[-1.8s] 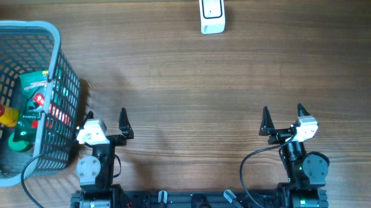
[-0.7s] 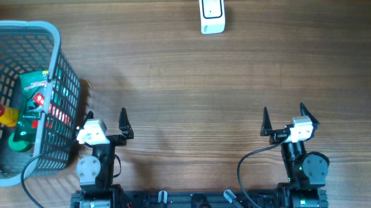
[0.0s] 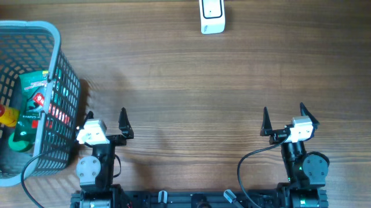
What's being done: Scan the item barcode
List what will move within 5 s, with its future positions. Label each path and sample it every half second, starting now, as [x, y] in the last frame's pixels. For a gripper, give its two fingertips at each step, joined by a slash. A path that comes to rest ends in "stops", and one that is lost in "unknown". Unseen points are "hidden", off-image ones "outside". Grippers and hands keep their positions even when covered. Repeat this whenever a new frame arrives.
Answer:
green 3M glove packet: [32, 106] [32, 106] [32, 106] [32, 106] [32, 106] hidden [32, 106] [32, 106] [32, 106] [32, 106] [18, 95]
robot's left gripper: [93, 112]/[123, 109] [101, 103]/[133, 108] [118, 103]/[150, 124] [97, 89]/[137, 111] [64, 42]/[106, 44] [43, 48]/[83, 37] outside/[0, 73] [10, 144]/[11, 110] [37, 153]/[38, 123] [49, 132]/[49, 126] [10, 104]/[10, 104]

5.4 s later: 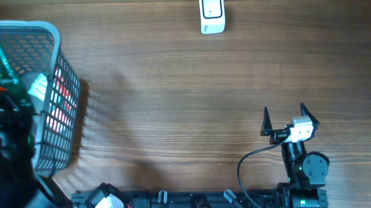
green 3M glove packet: [5, 84] [75, 89] [123, 98] [167, 107] [210, 116] [148, 94] [181, 94] [209, 113] [206, 114] [189, 121] [171, 118]
robot's left gripper: [2, 92]/[2, 92] [88, 111]/[88, 111] [123, 113]/[124, 113] [173, 110]/[173, 110] [181, 126]/[194, 124] [142, 89]/[171, 83] [165, 100]/[189, 95] [178, 120]/[204, 119] [170, 123]/[196, 124] [151, 127]/[178, 131] [131, 125]/[156, 129]

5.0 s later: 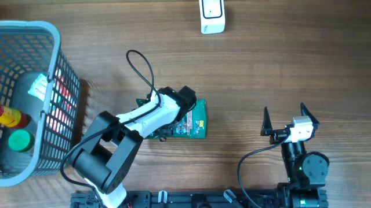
green 3M glove packet: [171, 118] [178, 113] [196, 117] [206, 145] [210, 124] [211, 110] [210, 104] [210, 103] [210, 102] [209, 99] [201, 101]
robot's left gripper: [131, 125]/[156, 129] [139, 116]/[165, 120] [159, 123]/[186, 128] [171, 145]/[200, 149] [185, 123]/[212, 126] [180, 106]/[206, 106] [181, 106]/[207, 104] [181, 106]/[207, 103] [181, 106]/[207, 103] [180, 108]/[207, 104] [145, 93]/[175, 88]
robot's right gripper: [266, 108]/[299, 104] [266, 108]/[299, 104] [266, 108]/[299, 104] [266, 108]/[299, 104] [266, 108]/[299, 104] [270, 104]/[304, 99] [243, 104]/[259, 103] [232, 97]/[232, 97] [244, 106]/[244, 106] [243, 98]/[243, 98] [244, 97]/[244, 97]

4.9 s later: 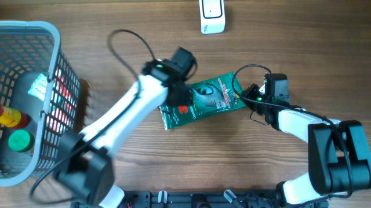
small jar with green lid: [22, 141] hidden hidden [22, 141] [22, 141] [24, 137] [22, 143] [22, 150] [20, 156] [17, 159] hidden
grey plastic basket: [29, 103] [29, 103] [29, 103] [29, 103] [29, 103] [29, 103] [29, 103] [29, 103] [29, 106] [30, 111] [30, 111]
robot's left gripper: [156, 103]/[184, 100] [127, 84]/[160, 76] [55, 87]/[81, 59] [12, 149]/[14, 112] [17, 159]/[18, 128] [18, 158]/[18, 130] [26, 159]/[26, 130] [24, 161]/[25, 132] [18, 179]/[11, 151] [25, 179]/[18, 152] [25, 174]/[20, 157]
robot's right gripper: [244, 97]/[244, 97] [235, 88]/[253, 101] [249, 96]/[270, 111] [221, 110]/[245, 117] stops

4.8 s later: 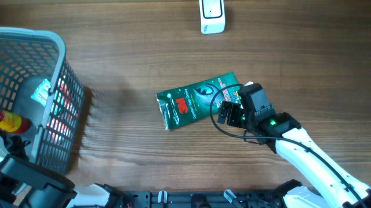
small jar with green lid: hidden [17, 138] [48, 96] [104, 54] [191, 66] hidden hidden [195, 96] stops
robot's left gripper: [24, 176]/[19, 157] [17, 161]/[13, 142] outside [93, 68]/[105, 50] [192, 79]/[210, 72] [199, 90]/[218, 87] [182, 96]/[208, 93] [116, 57]/[149, 37] outside outside outside
robot's right gripper: [219, 110]/[245, 115] [219, 110]/[245, 115] [219, 110]/[245, 115] [245, 98]/[271, 107] [270, 104]/[297, 113] [269, 108]/[296, 118] [269, 111]/[295, 121] [269, 112]/[295, 122] [266, 111]/[292, 122] [260, 110]/[287, 122] [258, 106]/[285, 117]

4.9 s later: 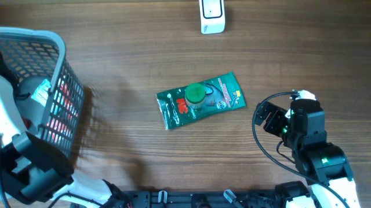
red sauce bottle with yellow label: [9, 121] [10, 118] [10, 115] [10, 112] [80, 84] [141, 64] [163, 73] stops
robot's left gripper: outside outside outside outside [11, 57]/[16, 41] [126, 55]/[138, 48] [150, 61]/[162, 56] [152, 64]/[165, 60] [144, 65]/[166, 55] [32, 77]/[56, 42] [15, 132]/[16, 104]
robot's right gripper: [258, 106]/[285, 117] [258, 105]/[284, 117] [254, 104]/[279, 117] [253, 106]/[278, 119] [254, 111]/[279, 124] [252, 113]/[278, 126] [250, 115]/[276, 128] [250, 112]/[275, 125] stops

